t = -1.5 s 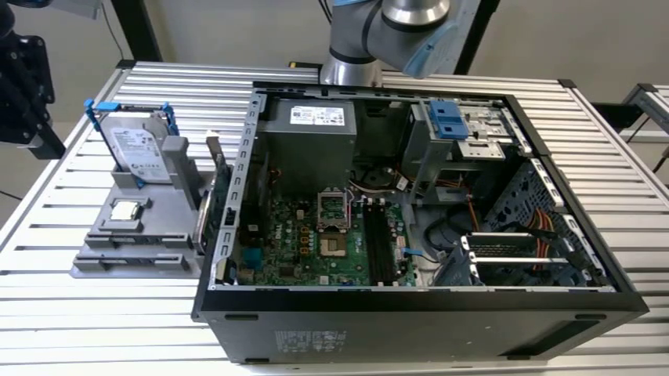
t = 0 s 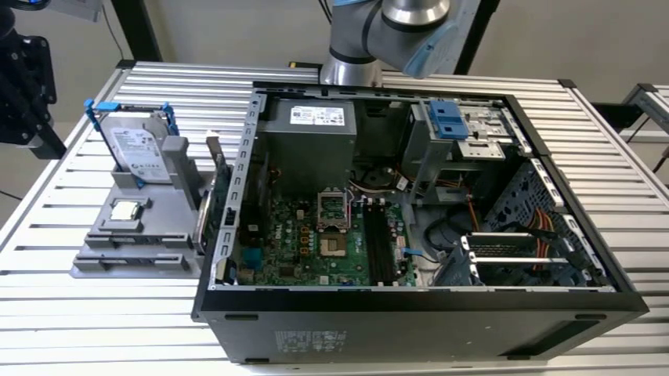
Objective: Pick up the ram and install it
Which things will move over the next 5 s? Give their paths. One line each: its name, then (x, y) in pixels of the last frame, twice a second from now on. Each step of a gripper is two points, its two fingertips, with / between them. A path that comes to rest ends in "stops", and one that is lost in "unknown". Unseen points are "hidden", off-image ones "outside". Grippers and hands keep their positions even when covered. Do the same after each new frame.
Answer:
gripper: (55, 154)/(55, 154) (55, 154)/(55, 154) (65, 115)/(28, 180) (65, 115)/(28, 179) (66, 116)/(29, 181) (68, 119)/(31, 183) (69, 120)/(32, 184) (69, 121)/(32, 185) (70, 122)/(34, 186) (72, 125)/(36, 189) (73, 128)/(38, 192)

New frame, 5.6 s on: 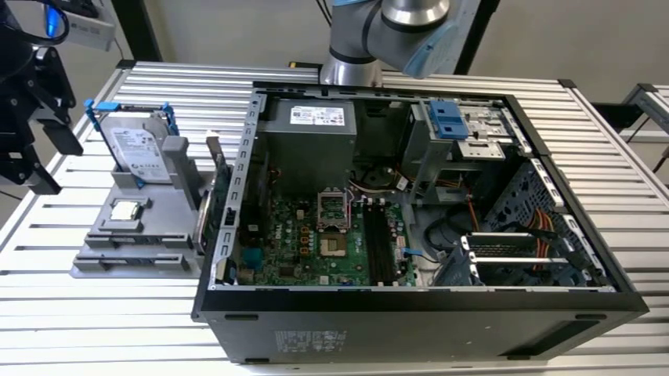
gripper: (75, 134)/(39, 197) (76, 137)/(41, 200) (79, 140)/(44, 203) (81, 142)/(46, 205) (82, 144)/(47, 206) (83, 145)/(48, 208) (84, 147)/(50, 209) (85, 149)/(51, 211) (86, 151)/(53, 213) stops

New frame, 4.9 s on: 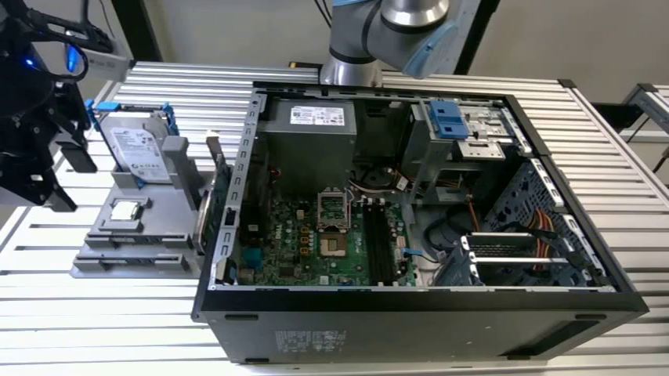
gripper: (89, 154)/(56, 216) (90, 157)/(58, 218) (92, 159)/(60, 221) (94, 161)/(62, 223) (95, 164)/(64, 225) (97, 166)/(67, 227) (98, 168)/(69, 229) (100, 170)/(71, 231) (101, 173)/(73, 233) stops

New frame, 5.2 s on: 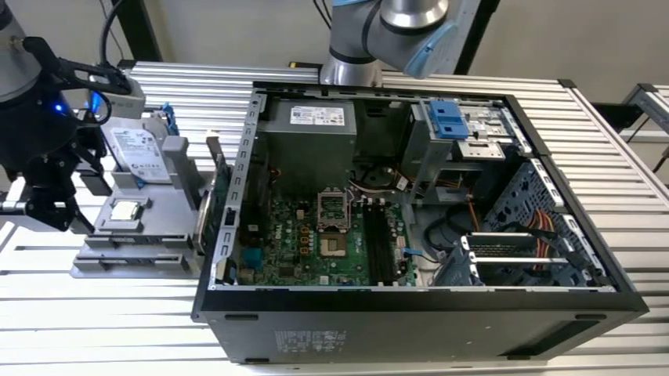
gripper: (104, 178)/(76, 239) (105, 181)/(77, 242) (106, 183)/(78, 244) (107, 186)/(80, 246) (109, 188)/(82, 248) (110, 190)/(84, 250) (111, 192)/(85, 252) (112, 194)/(87, 254) (114, 196)/(88, 256) stops

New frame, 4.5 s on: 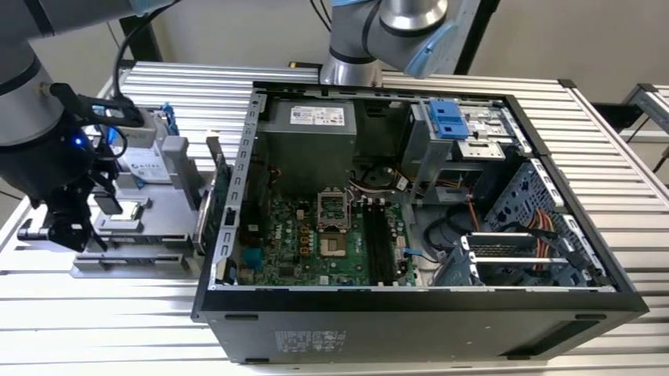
gripper: (115, 198)/(90, 258) (116, 201)/(92, 260) (118, 203)/(94, 263) (119, 207)/(95, 266) (120, 210)/(96, 270) (122, 214)/(98, 273) (124, 217)/(101, 276) (125, 219)/(102, 278) (126, 221)/(104, 280) (128, 223)/(106, 282) (130, 226)/(109, 284)

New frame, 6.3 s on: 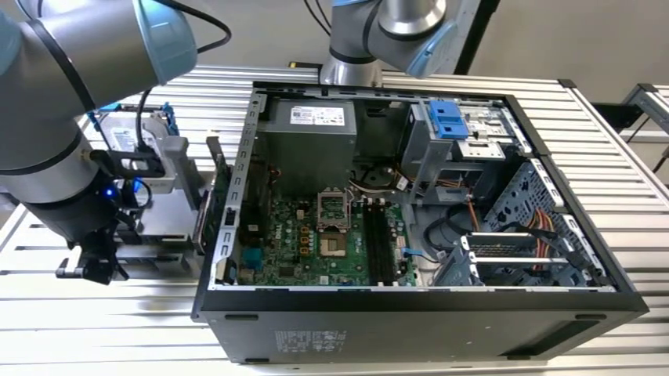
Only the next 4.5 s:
gripper: (134, 230)/(113, 287) (135, 232)/(115, 289) (137, 234)/(116, 290) (138, 235)/(117, 292) (138, 236)/(118, 293) (138, 236)/(118, 293) (138, 236)/(118, 293) (132, 267)/(132, 267) stops

